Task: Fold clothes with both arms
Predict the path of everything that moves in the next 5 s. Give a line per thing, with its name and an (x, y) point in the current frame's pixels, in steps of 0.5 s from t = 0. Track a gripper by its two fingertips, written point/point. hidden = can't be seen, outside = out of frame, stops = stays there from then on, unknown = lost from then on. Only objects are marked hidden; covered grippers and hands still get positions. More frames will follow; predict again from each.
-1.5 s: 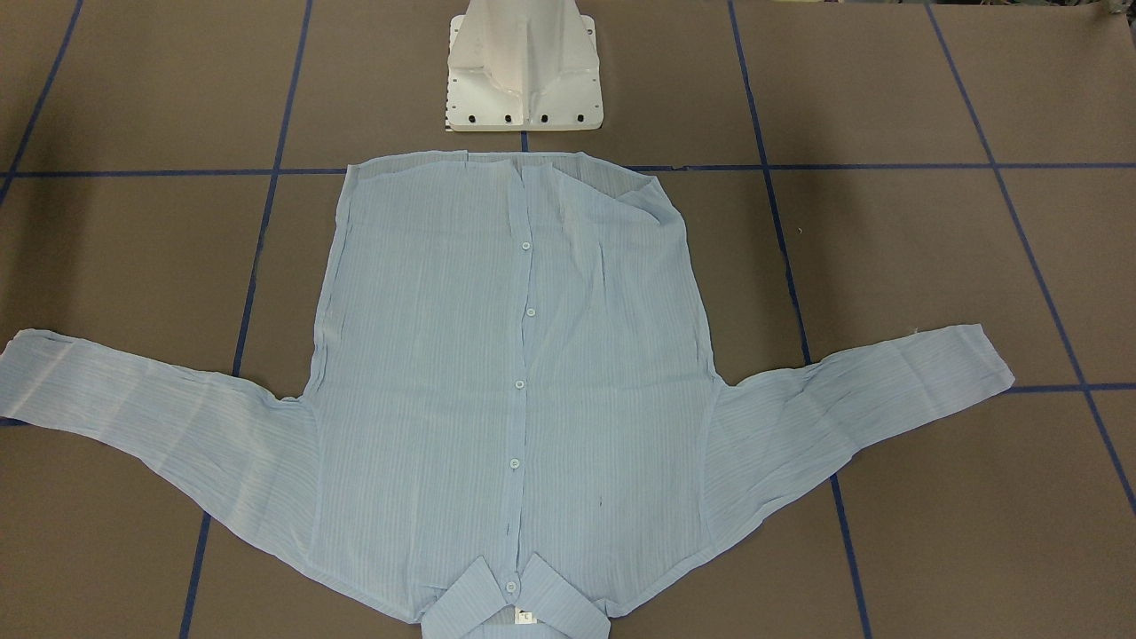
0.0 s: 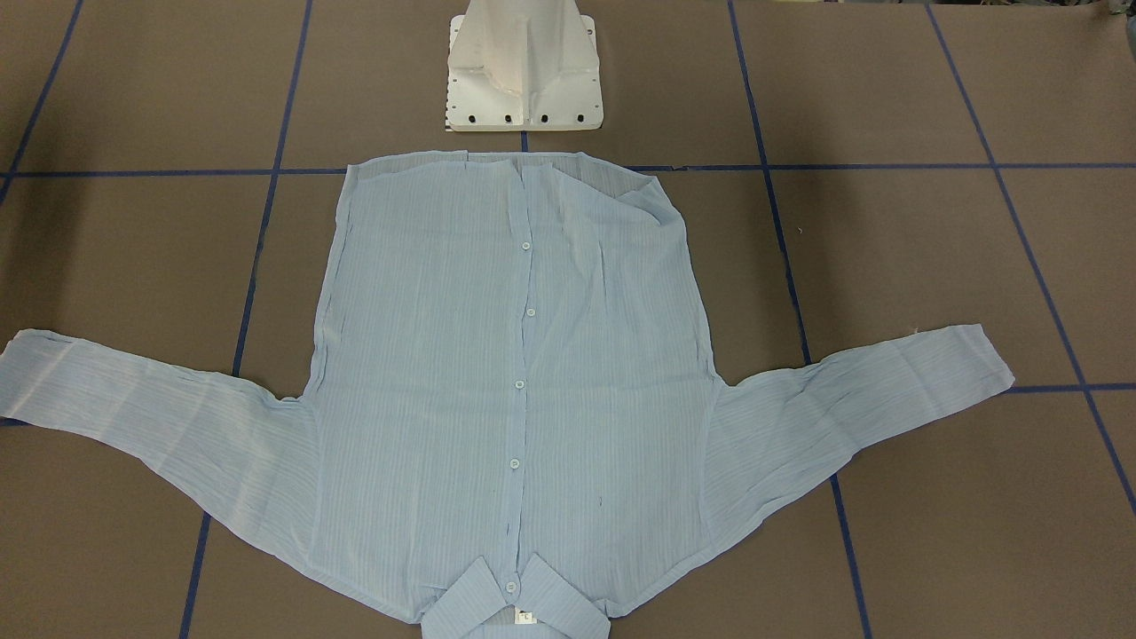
light blue button-up shirt: (504, 401) (504, 401) (504, 401) (504, 401) (504, 401) (504, 401) (504, 401) (504, 402) (506, 403) (511, 403) (528, 401)
robot's right gripper: outside outside outside outside outside outside (3, 397)/outside outside outside (54, 389)/(53, 389) (295, 371)/(295, 370)

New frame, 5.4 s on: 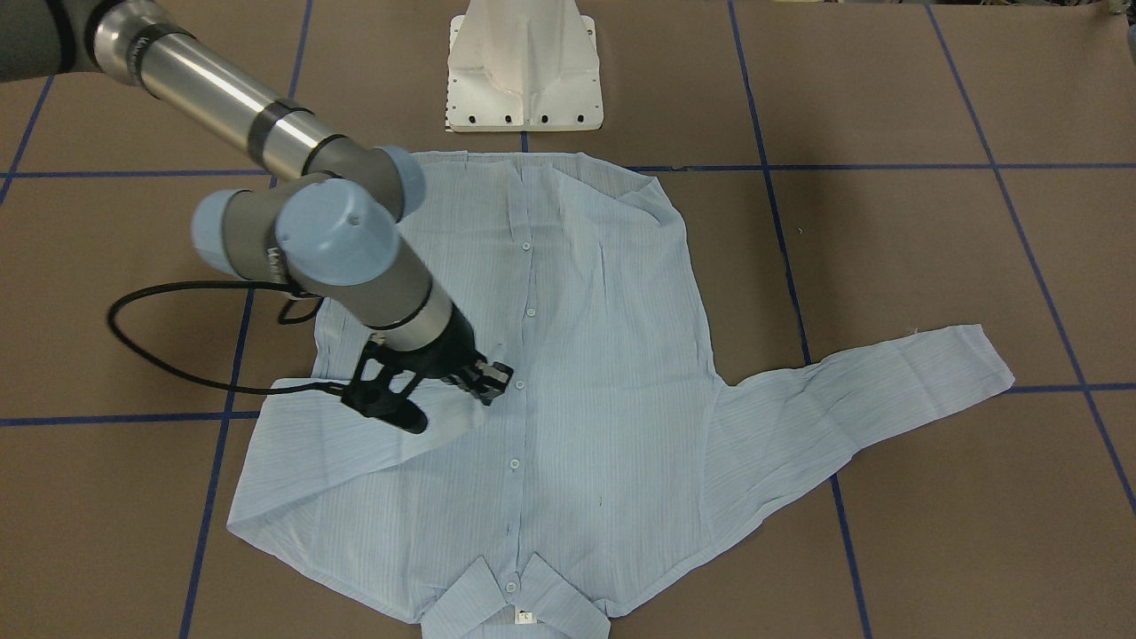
robot's left gripper: outside outside outside/(1098, 296) (1096, 353)/(1033, 338) (1032, 370)/(977, 361) (1023, 371)/(974, 364) (1018, 370)/(975, 365) (1011, 374)/(979, 370) (986, 378)/(985, 378) (895, 366)/(895, 366) (660, 341)/(659, 341)
robot's right gripper: (489, 400)/(488, 399) (588, 393)/(587, 393) (621, 384)/(606, 380) (671, 368)/(609, 354) (624, 357)/(559, 342) (578, 356)/(515, 341) (560, 351)/(498, 336) (559, 350)/(496, 336) (552, 352)/(490, 337) (457, 349)/(396, 339) (329, 364)/(266, 356)

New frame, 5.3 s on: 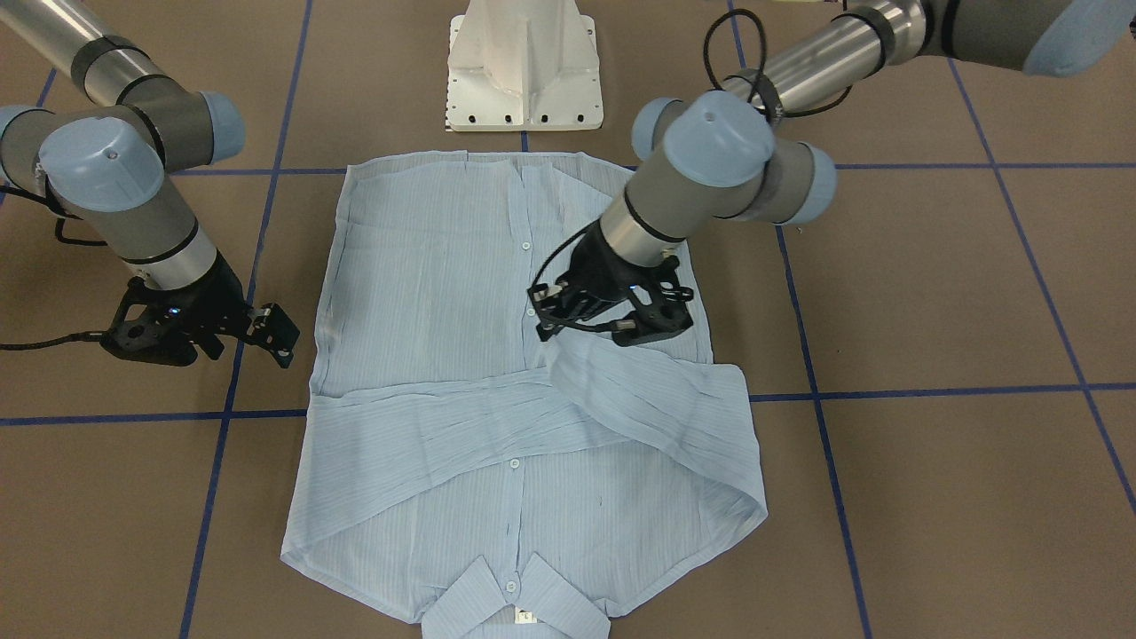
robot's left gripper: (547, 337)/(546, 337) (434, 326)/(433, 326) (411, 301)/(382, 303) (519, 211)/(461, 209) (574, 189)/(521, 184) (577, 193)/(524, 190) (581, 198)/(529, 195) (583, 198)/(530, 196) (586, 201)/(535, 199) (623, 188)/(576, 191) (676, 172)/(634, 180)
robot's right gripper: (288, 364)/(224, 357) (243, 364)/(178, 357) (249, 354)/(184, 346) (343, 265)/(290, 254) (386, 194)/(342, 179) (375, 186)/(337, 170) (365, 184)/(344, 175) (362, 181)/(349, 175) (358, 176)/(352, 173) (353, 167)/(353, 167) (350, 162)/(350, 162)

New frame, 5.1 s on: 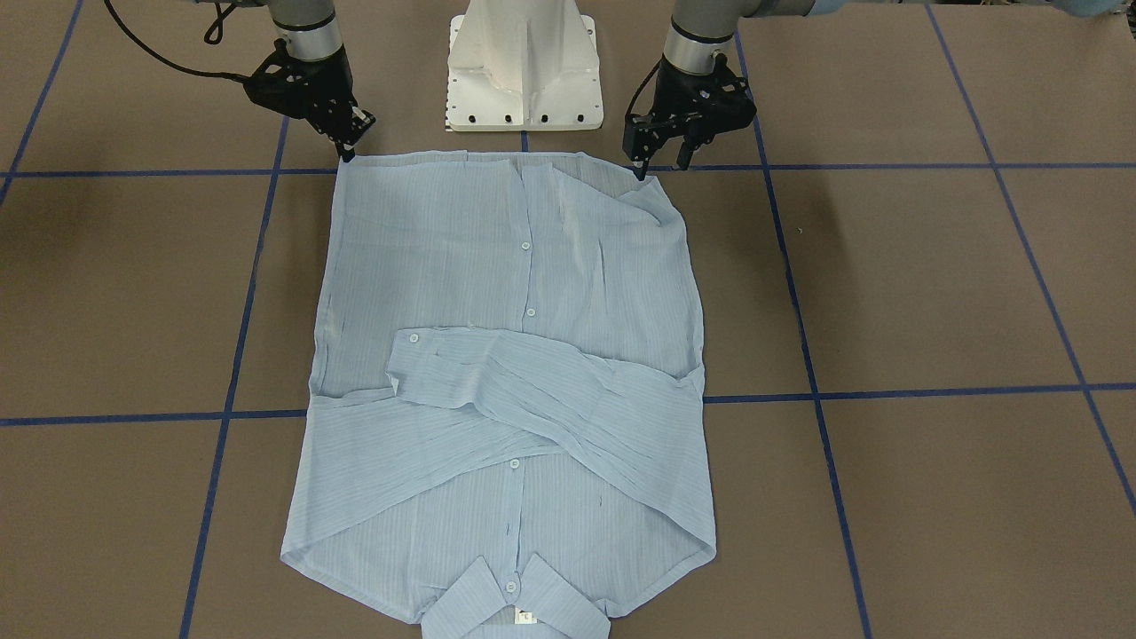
robot's left gripper: (680, 170)/(640, 180) (680, 166)/(642, 179) (672, 182)/(637, 195) (669, 193)/(635, 204) (662, 201)/(631, 211) (652, 205)/(652, 205) (652, 201)/(652, 201) (662, 200)/(645, 205) (662, 196)/(638, 204) stops

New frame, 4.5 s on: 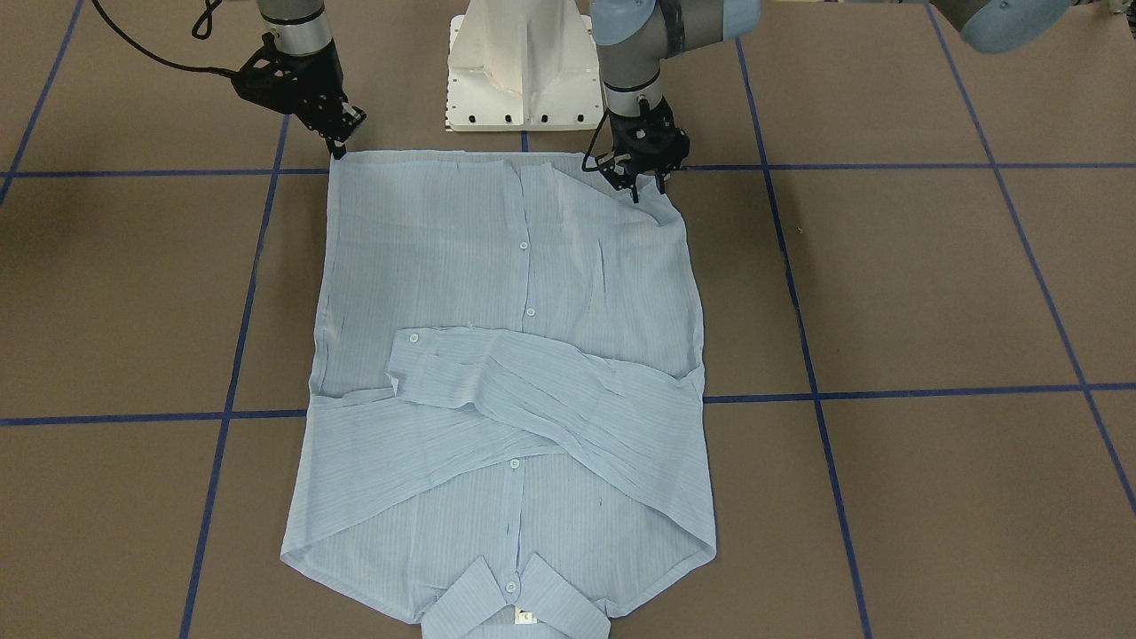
robot's left gripper: (660, 193)/(636, 202) (659, 191)/(636, 199) (659, 193)/(640, 199) (651, 196)/(651, 196) (663, 186)/(663, 187) (667, 179)/(667, 179) (676, 167)/(676, 167) (690, 155)/(663, 163) (683, 146)/(649, 156) (669, 154)/(638, 163) (666, 158)/(637, 165)
robot's right gripper: (340, 159)/(340, 159) (339, 159)/(339, 159) (337, 160)/(337, 160) (336, 160)/(335, 160) (325, 158)/(325, 158) (324, 151)/(324, 151) stops

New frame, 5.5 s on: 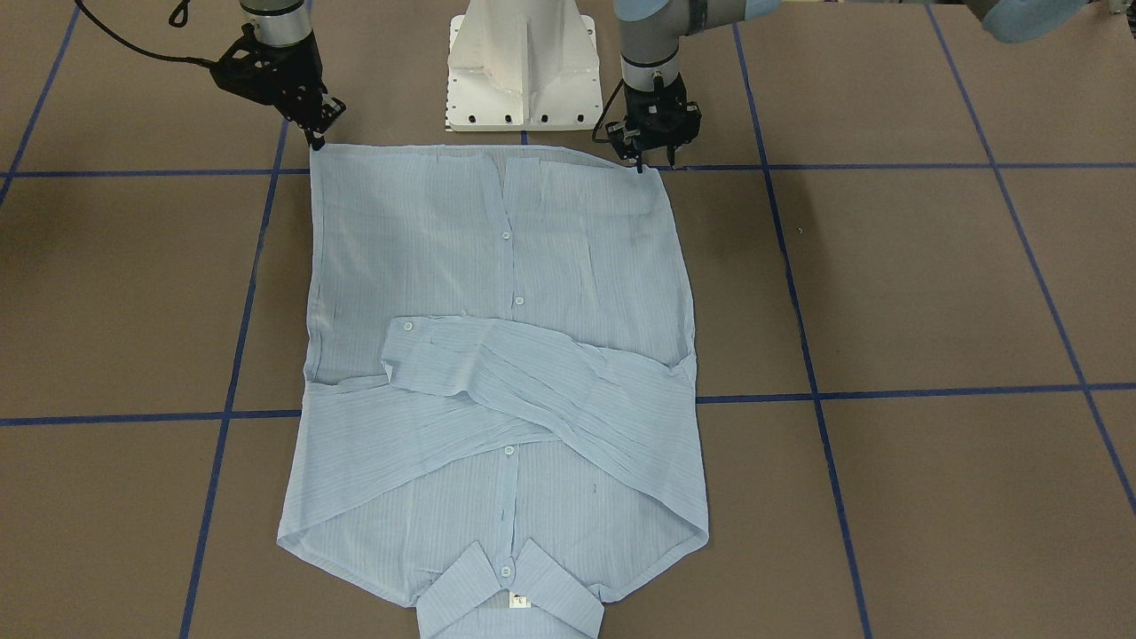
robot's left gripper: (670, 165)/(640, 172) (666, 171)/(637, 178) (654, 174)/(649, 175) (651, 174)/(651, 174) (651, 174)/(632, 178) (654, 174)/(633, 179) (659, 172)/(638, 176) (657, 170)/(638, 174) (656, 172)/(640, 175) (649, 174)/(649, 174) (659, 152)/(659, 152)

